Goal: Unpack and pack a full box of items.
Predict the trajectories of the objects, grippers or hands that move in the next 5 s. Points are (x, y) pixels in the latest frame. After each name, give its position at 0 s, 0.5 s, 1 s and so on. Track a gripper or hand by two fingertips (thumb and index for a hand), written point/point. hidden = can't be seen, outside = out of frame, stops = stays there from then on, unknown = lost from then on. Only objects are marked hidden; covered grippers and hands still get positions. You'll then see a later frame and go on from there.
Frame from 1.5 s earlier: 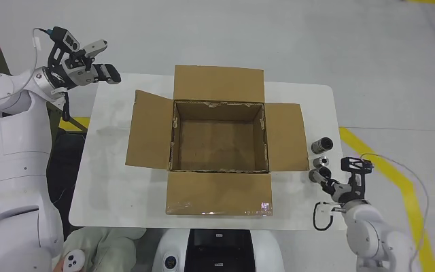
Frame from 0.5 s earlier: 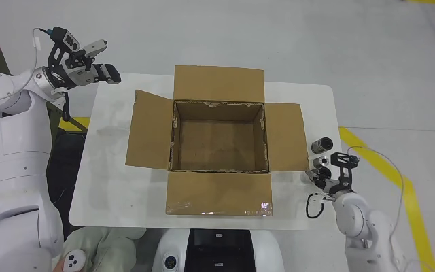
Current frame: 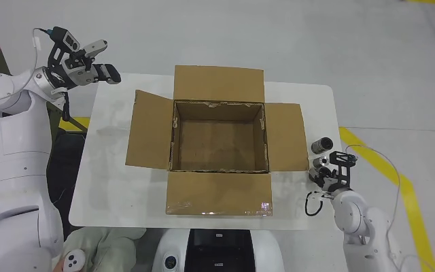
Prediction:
large dark metal sleeve: (320, 175) (324, 171) (328, 167) (321, 147) (293, 131) (243, 134) (212, 138) (205, 139) (200, 140) stops
white handheld controller: (74, 262) (74, 262) (74, 262) (73, 258) (71, 253) (71, 252) (73, 252) stops
human hand: (62, 258)/(79, 271) (62, 258)/(79, 271) (62, 258)/(79, 271) (60, 257)/(77, 267) (59, 255)/(76, 262) (60, 254)/(77, 259) (64, 251)/(78, 259) (66, 251)/(78, 258) stops
robot's right gripper: (309, 169)/(334, 175) (316, 169)/(331, 172) (319, 164)/(335, 166) (326, 144)/(344, 147) (282, 125)/(302, 124) (228, 131)/(246, 124) (200, 134)/(215, 127) (191, 136)/(205, 129) (190, 140)/(205, 132) (183, 144)/(211, 130) (183, 137)/(216, 122)

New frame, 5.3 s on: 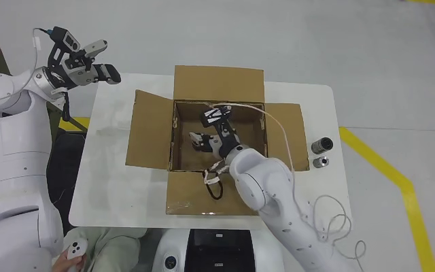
small silver metal cylinder: (321, 162) (321, 162) (321, 162) (321, 162) (321, 162) (321, 162) (321, 162) (321, 162) (320, 162) (321, 162) (329, 156)
robot's right gripper: (188, 136)/(222, 120) (216, 136)/(254, 122) (269, 134)/(310, 131) (312, 139)/(352, 146) (320, 150)/(350, 159) (313, 156)/(338, 164) (311, 159)/(332, 166) (308, 156)/(328, 163) (311, 155)/(329, 162) (317, 157)/(325, 160) (326, 151)/(335, 154)

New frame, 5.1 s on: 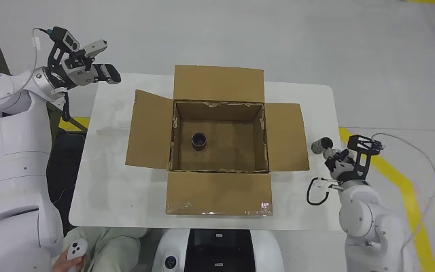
small silver metal cylinder: (332, 154) (332, 139) (276, 129) (257, 132) (238, 135) (219, 139) (217, 142) stops
robot's right gripper: (329, 149)/(338, 152) (326, 133)/(336, 135) (268, 123)/(277, 121) (230, 126)/(239, 123) (215, 131)/(223, 128) (212, 135)/(219, 132) (210, 141)/(217, 137) (207, 142)/(222, 134) (210, 134)/(228, 126) (222, 129)/(244, 121) (267, 120)/(290, 117)

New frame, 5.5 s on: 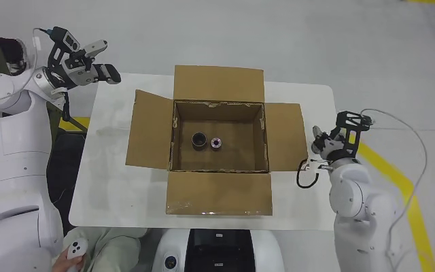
large dark metal sleeve: (322, 146) (322, 146) (321, 145) (319, 144) (319, 144) (322, 141) (330, 133) (322, 126) (303, 118) (257, 127) (238, 134)
robot's right gripper: (312, 126)/(333, 131) (318, 136)/(340, 144) (313, 140)/(339, 151) (311, 141)/(334, 150) (305, 136)/(335, 149) (313, 137)/(327, 143) (322, 129)/(337, 135) (327, 118)/(345, 123) (299, 110)/(320, 111) (241, 126)/(260, 120) (226, 131)/(242, 125)

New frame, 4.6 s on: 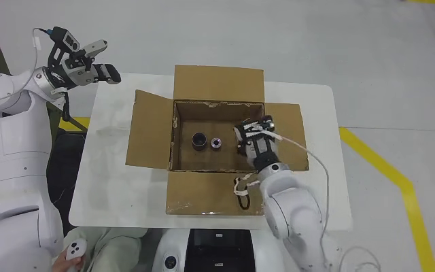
large dark metal sleeve: (246, 130) (236, 135) (237, 136) (237, 138) (237, 138) hidden (237, 138) stops
white handheld controller: (75, 252) (76, 252) (77, 252) (77, 252) (77, 252) (74, 255) (64, 262) (67, 264) (67, 260) stops
human hand: (67, 250)/(81, 259) (68, 250)/(82, 259) (69, 249)/(82, 259) (69, 248)/(83, 258) (69, 248)/(83, 258) (69, 248)/(84, 258) outside (54, 267)/(73, 271) stops
robot's right gripper: (236, 127)/(254, 122) (226, 131)/(241, 125) (228, 132)/(242, 127) (227, 135)/(241, 131) (222, 138)/(248, 130) (213, 139)/(244, 128) (214, 151)/(250, 137) (243, 154)/(263, 143) (248, 152)/(267, 143) (263, 143)/(278, 141) (303, 126)/(308, 138)

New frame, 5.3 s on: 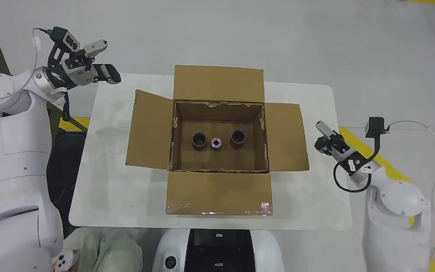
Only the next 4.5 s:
cardboard box: (219, 138) (219, 138) (218, 139) (214, 139) (209, 139) stops
robot's right gripper: (318, 122)/(319, 139) (301, 131)/(304, 148) (301, 136)/(302, 151) (307, 141)/(297, 150) (263, 156)/(262, 158) (232, 159)/(247, 160) (225, 157)/(243, 160) (255, 139)/(262, 145) (316, 120)/(307, 134) (323, 118)/(312, 133)

